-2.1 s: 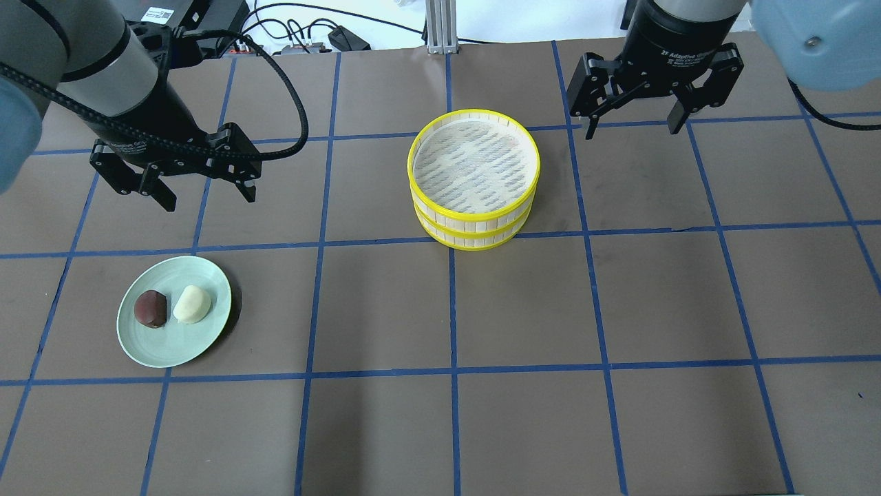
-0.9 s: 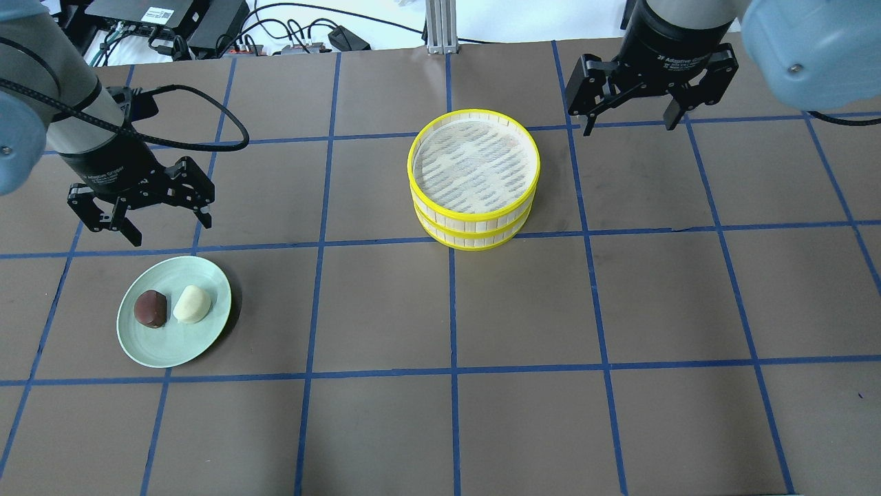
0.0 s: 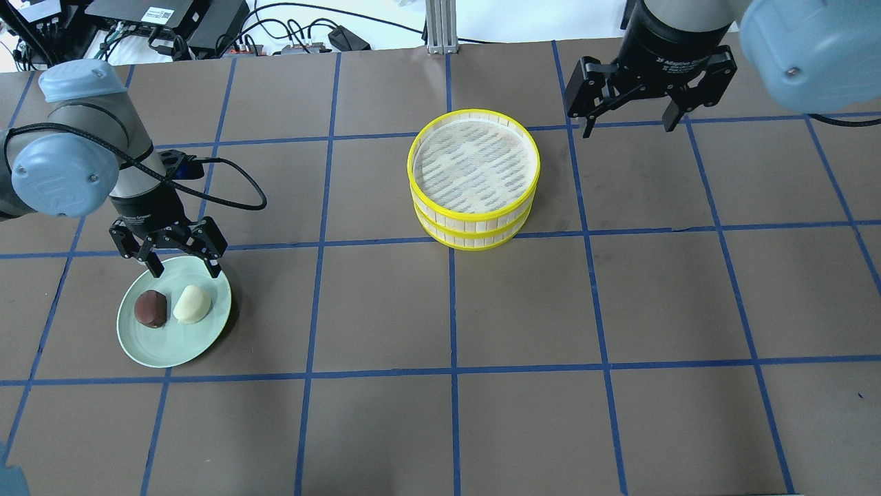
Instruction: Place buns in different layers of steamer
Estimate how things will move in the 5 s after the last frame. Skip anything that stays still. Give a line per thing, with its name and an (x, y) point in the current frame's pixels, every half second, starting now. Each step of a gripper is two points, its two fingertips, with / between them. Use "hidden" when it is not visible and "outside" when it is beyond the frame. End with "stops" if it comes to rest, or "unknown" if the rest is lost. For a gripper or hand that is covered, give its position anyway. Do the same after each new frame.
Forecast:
white bun: (193, 304) (193, 304) (193, 304) (193, 304) (193, 304) (191, 300) (185, 279) (185, 216) (240, 185) (367, 155) (432, 166)
yellow-rimmed steamer layer: (474, 171) (474, 171) (474, 171) (474, 171) (474, 171) (482, 162) (523, 143) (644, 143) (667, 150) (669, 154) (668, 157)
robot's left gripper: (163, 275)/(216, 275) (163, 276)/(210, 282) (172, 288)/(212, 293) (179, 293)/(218, 299) (179, 298)/(213, 302) (183, 302)/(201, 304) (189, 279)/(194, 280) (188, 210)/(193, 210) (276, 164)/(280, 163) (364, 148)/(367, 147) (431, 158)/(435, 157)
robot's right gripper: (587, 130)/(662, 126) (557, 126)/(620, 124) (518, 145)/(571, 146) (512, 158)/(560, 159) (525, 161)/(546, 161) (535, 160)/(540, 160) (583, 128)/(588, 128) (712, 120)/(717, 119) (730, 128)/(735, 127) stops

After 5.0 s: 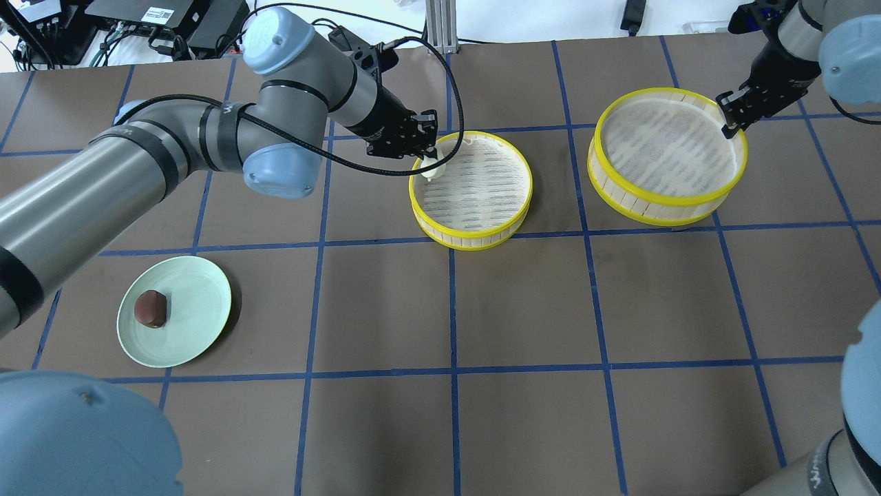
white bun: (432, 165) (447, 179) (441, 184) (435, 190) (431, 193) hidden hidden hidden hidden hidden hidden
yellow-rimmed steamer layer: (668, 157) (668, 157) (666, 154) (663, 152) (656, 149) (593, 151) (502, 157) (471, 163) (471, 169) stops
robot's left gripper: (430, 158)/(434, 156) (453, 175)/(458, 173) (446, 180)/(470, 169) (438, 179)/(475, 161) (424, 161)/(468, 139) (317, 157)/(368, 142) (186, 187)/(245, 175) (90, 237)/(152, 226) (117, 294)/(171, 282) (122, 297)/(173, 290) (116, 301)/(168, 297)
robot's right gripper: (727, 133)/(732, 132) (727, 134)/(731, 133) (727, 133)/(732, 132) (727, 133)/(732, 132) (714, 128)/(719, 127) (625, 133)/(630, 132) (546, 152)/(551, 152) (534, 162)/(539, 162) (535, 169)/(540, 169) stops

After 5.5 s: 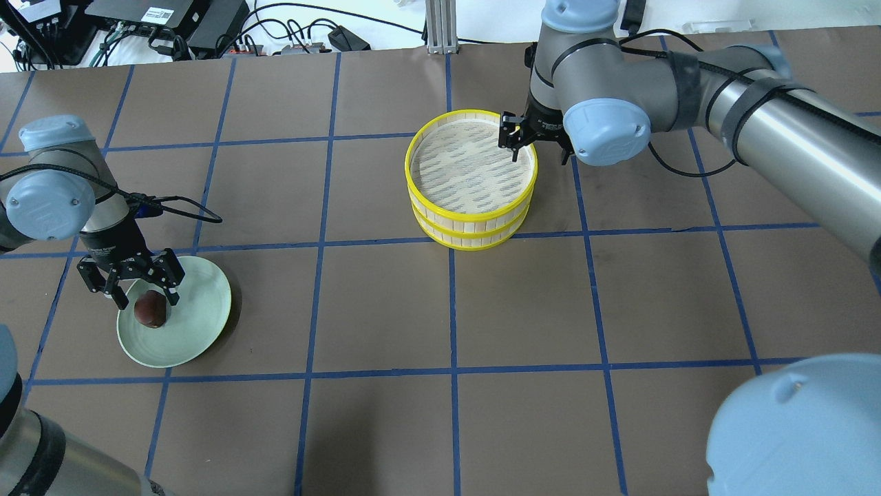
brown bun: (150, 309) (150, 309) (156, 309) (159, 291) (180, 221) (277, 150) (378, 130) (434, 141) (462, 150) (461, 158) (464, 164)
robot's left gripper: (126, 307)/(174, 302) (135, 311)/(174, 307) (145, 312)/(168, 310) (158, 296)/(164, 295) (175, 218)/(180, 217) (268, 148)/(274, 146) (372, 125)/(377, 123) (449, 136)/(454, 134) (459, 151)/(472, 145) (441, 153)/(488, 130) (431, 147)/(478, 123)
robot's right gripper: (520, 157)/(559, 160) (567, 120)/(629, 123) (602, 124)/(677, 123) (603, 128)/(677, 126) (605, 129)/(679, 127) (604, 127)/(679, 125) (604, 126)/(678, 124) (604, 114)/(677, 113) stops

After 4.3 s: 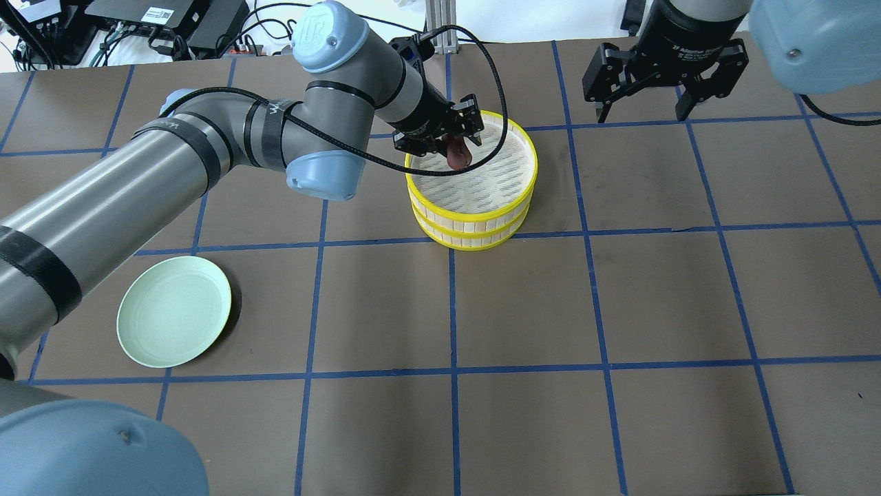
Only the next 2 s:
robot's left gripper: (450, 154)/(482, 139) (441, 149)/(488, 124) (388, 147)/(440, 129) (268, 154)/(329, 140) (196, 181)/(267, 174)

